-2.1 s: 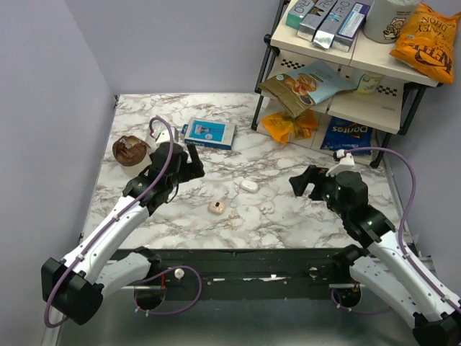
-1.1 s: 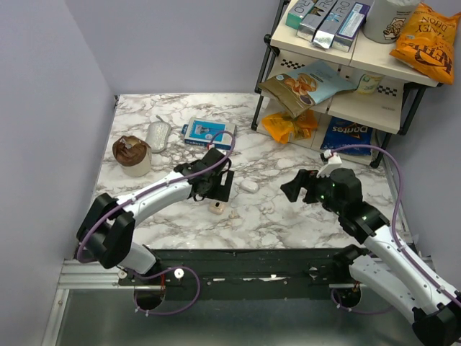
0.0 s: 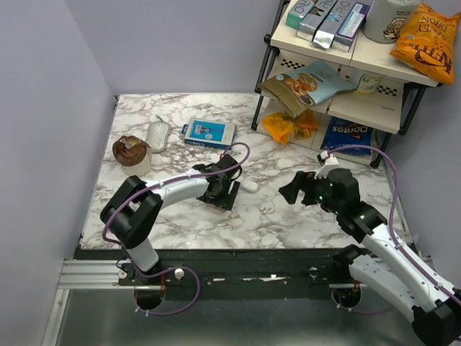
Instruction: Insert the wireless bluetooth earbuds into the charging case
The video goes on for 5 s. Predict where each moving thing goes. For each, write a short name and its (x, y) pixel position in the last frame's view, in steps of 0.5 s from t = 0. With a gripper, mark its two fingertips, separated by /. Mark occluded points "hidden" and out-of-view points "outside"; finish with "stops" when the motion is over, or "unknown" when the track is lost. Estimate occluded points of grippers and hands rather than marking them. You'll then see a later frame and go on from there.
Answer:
beige charging case: (217, 207) (217, 207) (218, 201) (225, 179) hidden (234, 169) (234, 172) stops
robot's left gripper: (210, 202)/(228, 208) (211, 203)/(227, 208) (214, 201)/(226, 205) (219, 172)/(233, 170) (225, 163)/(236, 154) (227, 169)/(238, 158) (230, 171)/(240, 161) stops
robot's right gripper: (280, 189)/(300, 187) (280, 190)/(299, 188) (281, 190)/(300, 188) (271, 191)/(287, 188) (258, 184)/(271, 180) (243, 177)/(254, 172) (237, 172)/(248, 169) (236, 171)/(248, 170) (237, 172)/(248, 171) (238, 172)/(250, 171) (240, 174)/(252, 173)

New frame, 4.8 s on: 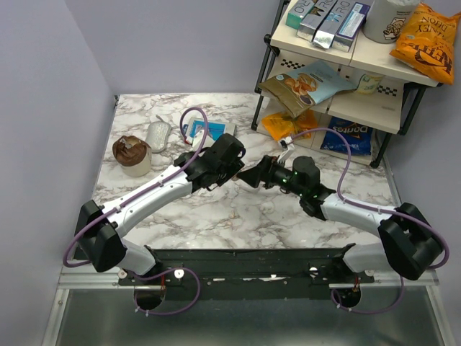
beige charging case: (236, 174) (237, 172) (237, 171) (239, 170) (239, 170) (240, 170) (244, 169) (248, 168) (253, 172) (258, 184) (259, 195)
robot's left gripper: (230, 173)/(240, 163) (228, 170)/(239, 160) (227, 169)/(237, 158) (230, 168)/(240, 158) (230, 169)/(240, 159) (231, 169)/(241, 159) (235, 167)/(245, 157) (232, 171)/(249, 155) (219, 168)/(240, 166) (230, 174)/(243, 194) (237, 189)/(242, 211)
robot's right gripper: (239, 173)/(251, 172) (241, 176)/(254, 175) (242, 181)/(250, 175) (238, 173)/(244, 169) (239, 172)/(244, 170) (240, 171)/(243, 169) (245, 170)/(246, 170) (248, 173)/(249, 173) (264, 160)/(265, 159) (270, 186)/(272, 184) (267, 192)/(268, 191)

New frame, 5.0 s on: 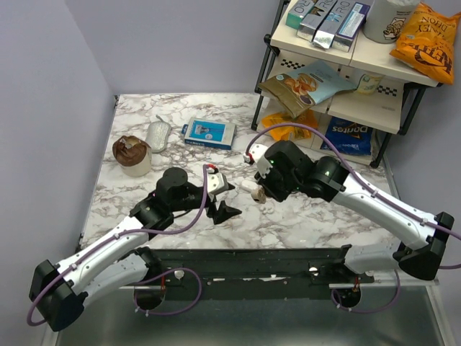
beige charging case: (259, 195) (258, 205) (256, 205) (254, 204) stops
robot's left gripper: (237, 189)/(242, 211) (253, 188)/(255, 206) (253, 195)/(254, 214) (256, 201)/(257, 214) (257, 204)/(258, 217) (259, 204)/(259, 217) (259, 202)/(259, 219) (259, 199)/(260, 214) (259, 203)/(260, 211) (258, 198)/(259, 212) (259, 201)/(259, 207)
robot's right gripper: (267, 192)/(268, 191) (264, 202)/(266, 200) (263, 203)/(264, 201) (261, 203)/(262, 201) (261, 202)/(262, 200) (260, 200)/(261, 198) stops

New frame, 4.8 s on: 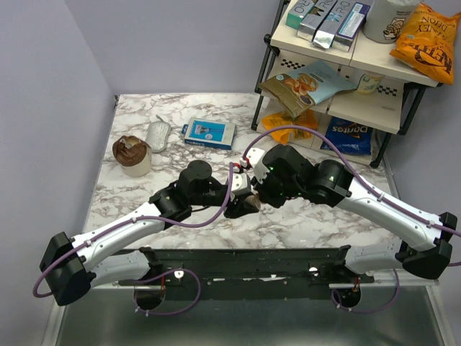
beige charging case: (253, 202) (252, 202) (247, 199) (239, 192) (238, 189) (239, 191) (239, 193) (235, 194) (231, 195) (220, 197) (206, 191)
robot's left gripper: (258, 199)/(259, 209) (258, 201)/(259, 208) (254, 199)/(255, 206) (243, 191)/(246, 197) (241, 187)/(244, 194) (243, 192)/(245, 198) (246, 196)/(248, 203) (247, 198)/(249, 205) (234, 196)/(236, 202) (226, 198)/(228, 204) (205, 188)/(209, 192)
robot's right gripper: (261, 199)/(262, 197) (261, 199)/(262, 197) (258, 203)/(264, 192) (265, 191)/(278, 177) (249, 192)/(260, 179) (245, 188)/(253, 177) (246, 187)/(247, 185) (245, 192)/(253, 179) (267, 191)/(279, 181) (256, 216)/(265, 209) (232, 220)/(240, 216)

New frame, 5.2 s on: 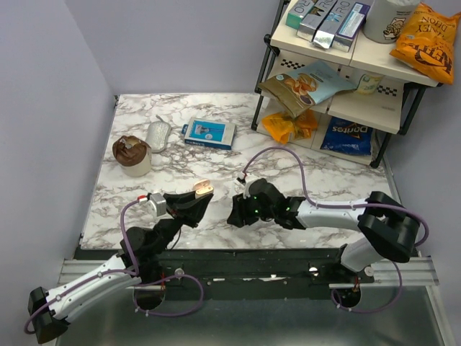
beige charging case: (203, 189) (204, 189) (204, 189) (203, 189) (203, 188) (202, 189) (208, 188) (214, 188) (233, 184) (252, 181) (256, 185)
robot's left gripper: (208, 189)/(212, 193) (208, 190)/(212, 193) (208, 190)/(212, 194) (206, 189)/(211, 192) (207, 189)/(211, 192) (207, 189)/(211, 193) (207, 190)/(211, 193) (215, 188)/(219, 192) (240, 190)/(243, 195) (256, 182)/(258, 188) (260, 187)/(261, 193)
robot's right gripper: (228, 221)/(235, 217) (227, 224)/(235, 220) (225, 223)/(232, 219) (225, 223)/(231, 220) (227, 223)/(233, 221) (227, 223)/(232, 221) (237, 225)/(239, 224) (258, 203)/(260, 201) (281, 185)/(283, 183) (280, 180)/(282, 178) (268, 180)/(270, 177)

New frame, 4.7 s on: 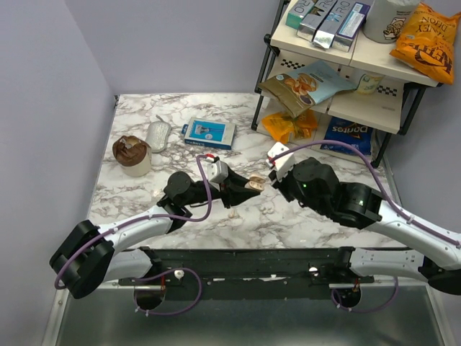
robot's right gripper: (273, 177)/(275, 175) (267, 180)/(269, 177) (265, 182)/(267, 180) (264, 184)/(266, 182) (264, 184)/(266, 182) (261, 187)/(263, 184) (263, 186)/(265, 183) (266, 187)/(268, 185) (268, 181)/(270, 178) stops

